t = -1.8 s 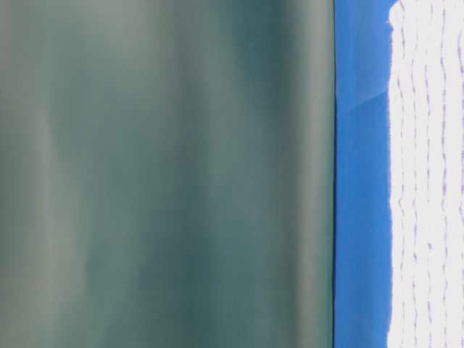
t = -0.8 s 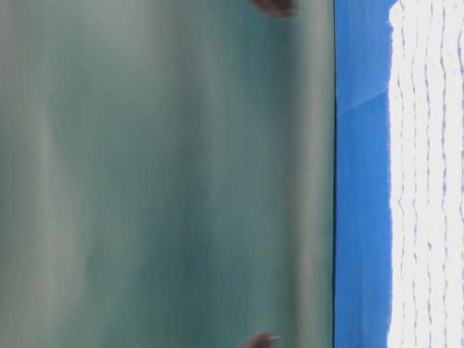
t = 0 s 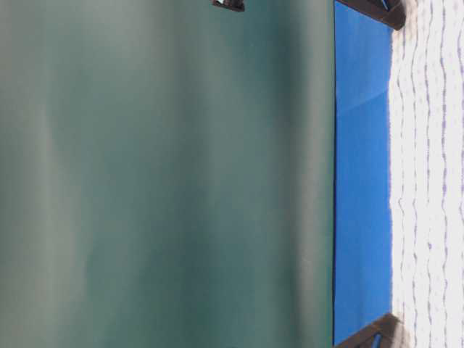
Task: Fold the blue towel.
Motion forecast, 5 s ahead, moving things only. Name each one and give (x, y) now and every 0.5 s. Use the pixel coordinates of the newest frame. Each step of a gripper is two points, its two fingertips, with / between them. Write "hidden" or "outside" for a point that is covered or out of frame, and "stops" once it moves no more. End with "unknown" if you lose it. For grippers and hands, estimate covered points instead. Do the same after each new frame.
white towel with blue stripes: (439, 178) (438, 178) (432, 177) (422, 176) (418, 175) (439, 174) (458, 174) (460, 174) (460, 174) (459, 176) (455, 178)
left gripper: (403, 333)/(397, 316) (400, 329)/(397, 321) (387, 333)/(384, 328) (368, 342)/(363, 337) outside outside outside outside (407, 346)/(402, 341) (433, 346)/(429, 342) (463, 347)/(458, 343)
right gripper: (403, 22)/(399, 28) (400, 23)/(396, 28) (391, 20)/(386, 25) (378, 15)/(372, 20) outside outside outside outside (397, 2)/(392, 5) (426, 1)/(421, 3) (451, 0)/(446, 1)

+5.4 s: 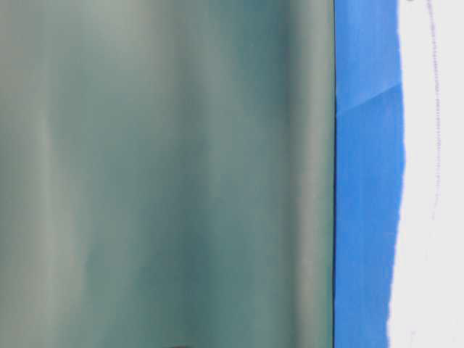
white towel with blue stripes: (435, 181) (418, 174) (406, 150) (405, 98) (409, 61) (430, 108) (423, 153) (423, 174) (431, 185) stops
left gripper: outside outside (400, 228)/(394, 221) (391, 57)/(384, 51) (379, 13)/(372, 10) (456, 72)/(451, 65) (463, 165)/(463, 158) (463, 254)/(463, 245) (463, 279)/(463, 272) outside (301, 253)/(295, 247)
right gripper: (413, 0)/(410, 1) outside (307, 78)/(302, 82) (278, 109)/(274, 113) (278, 103)/(274, 107) (305, 155)/(300, 159) (322, 183)/(317, 188) (326, 197)/(321, 203) (330, 189)/(323, 195) (321, 147)/(315, 153) (314, 120)/(308, 127)

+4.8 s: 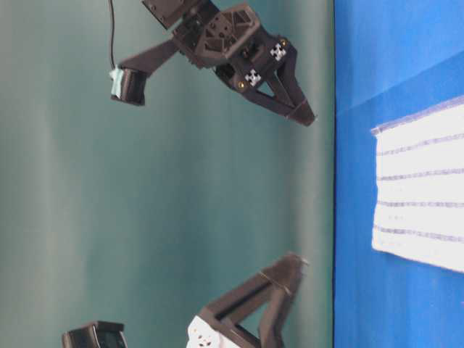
white towel with blue stripes: (431, 185) (431, 185) (431, 185) (430, 185) (426, 187) (423, 188) (419, 188) (415, 187) (410, 185) (431, 183) (457, 180)
left gripper: (305, 263)/(298, 256) (296, 239)/(290, 234) (351, 230)/(347, 224) (383, 225)/(380, 219) (379, 226)/(376, 220) (375, 227)/(372, 222) (374, 234)/(370, 227) (376, 247)/(371, 239) (379, 260)/(372, 251) (417, 272)/(413, 259) (463, 283)/(463, 265)
right gripper: (315, 118)/(308, 125) (313, 122)/(307, 130) (363, 136)/(357, 143) (391, 144)/(386, 150) (385, 142)/(380, 149) (379, 141)/(374, 147) (377, 133)/(372, 140) (381, 115)/(374, 123) (384, 98)/(377, 106) (420, 73)/(416, 96) (463, 47)/(463, 87)

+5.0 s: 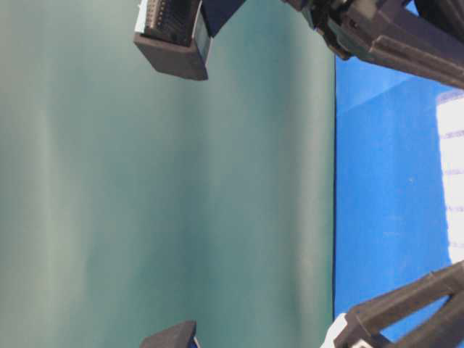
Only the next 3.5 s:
left gripper: (463, 283)/(463, 265) (453, 301)/(445, 291) (272, 346)/(265, 344) outside outside outside outside outside
right gripper: (463, 47)/(463, 87) (463, 47)/(457, 101) (332, 19)/(307, 67) outside outside outside outside outside

